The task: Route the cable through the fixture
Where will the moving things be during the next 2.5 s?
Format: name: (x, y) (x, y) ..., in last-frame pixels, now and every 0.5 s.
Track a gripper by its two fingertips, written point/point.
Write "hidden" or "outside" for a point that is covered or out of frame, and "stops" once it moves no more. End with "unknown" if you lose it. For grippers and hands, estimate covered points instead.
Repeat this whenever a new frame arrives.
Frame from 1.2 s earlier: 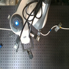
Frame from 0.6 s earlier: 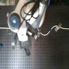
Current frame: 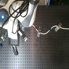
robot's right gripper: (19, 26)/(19, 25) (19, 26)/(19, 25) (19, 25)/(19, 25) (19, 25)/(19, 24) (18, 24)/(19, 23) (17, 23)/(18, 23)

